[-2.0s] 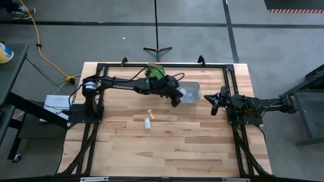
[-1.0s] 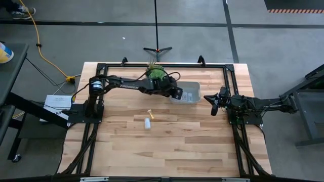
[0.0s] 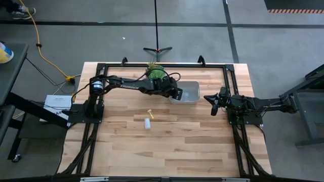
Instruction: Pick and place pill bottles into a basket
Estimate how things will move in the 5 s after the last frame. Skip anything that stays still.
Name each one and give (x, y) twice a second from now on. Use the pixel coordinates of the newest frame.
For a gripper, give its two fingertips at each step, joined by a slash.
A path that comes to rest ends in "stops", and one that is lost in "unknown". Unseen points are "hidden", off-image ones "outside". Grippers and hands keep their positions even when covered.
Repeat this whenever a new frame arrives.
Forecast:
robot's left gripper: (172, 92)/(178, 94) (180, 92)/(186, 96) (177, 104)/(178, 111) (160, 109)/(160, 117) (153, 106)/(151, 114) (155, 105)/(150, 112) (156, 107)/(150, 113) (156, 110)/(149, 115) (155, 111)/(149, 116) (155, 113)/(150, 116) (156, 109)/(153, 112)

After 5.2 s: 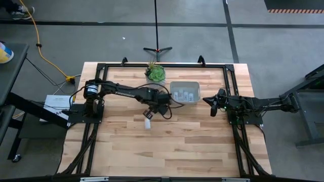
robot's left gripper: (161, 106)/(158, 109) (183, 95)/(181, 100) (182, 89)/(183, 93) (180, 84)/(181, 88) (181, 85)/(181, 90) (180, 83)/(181, 93) (160, 94)/(165, 103) (145, 110)/(154, 116) (143, 117)/(153, 121) (143, 123)/(154, 123) (143, 123)/(153, 123)
robot's right gripper: (203, 99)/(203, 99) (203, 99)/(203, 99) (203, 99)/(203, 99) (203, 99)/(203, 99) (203, 99)/(203, 99) (203, 99)/(203, 99) (203, 99)/(203, 99) (202, 101)/(202, 101) (202, 107)/(202, 107) (202, 109)/(202, 109) (202, 110)/(202, 110)

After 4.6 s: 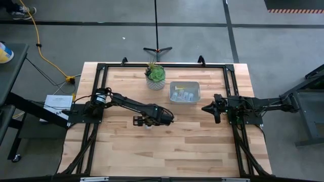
white pill bottle: (148, 123) (149, 123) (150, 123) hidden hidden (194, 95) stops
robot's left gripper: (142, 123)/(153, 123) (143, 123)/(152, 123) (151, 122)/(157, 123) (183, 94)/(188, 97) (190, 85)/(192, 89) (192, 88)/(194, 92) (199, 89)/(200, 92) (199, 82)/(199, 84) (199, 94)/(199, 95) (160, 91)/(160, 92) (145, 99)/(144, 101)
robot's right gripper: (202, 109)/(202, 109) (202, 110)/(202, 110) (202, 110)/(202, 110) (202, 110)/(202, 110) (202, 109)/(202, 109) (202, 107)/(202, 107) (202, 107)/(202, 106) (202, 107)/(202, 107) (201, 107)/(202, 107) (202, 110)/(202, 110) (201, 100)/(201, 100)

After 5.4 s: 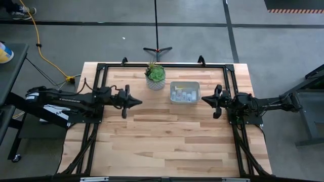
robot's left gripper: (142, 101)/(142, 102) (132, 101)/(132, 102) (126, 102)/(126, 103) (127, 103)/(126, 105) (126, 101)/(126, 103) (127, 102)/(127, 106) stops
robot's right gripper: (202, 98)/(202, 98) (202, 98)/(202, 98) (202, 106)/(202, 106) (201, 102)/(201, 102) stops

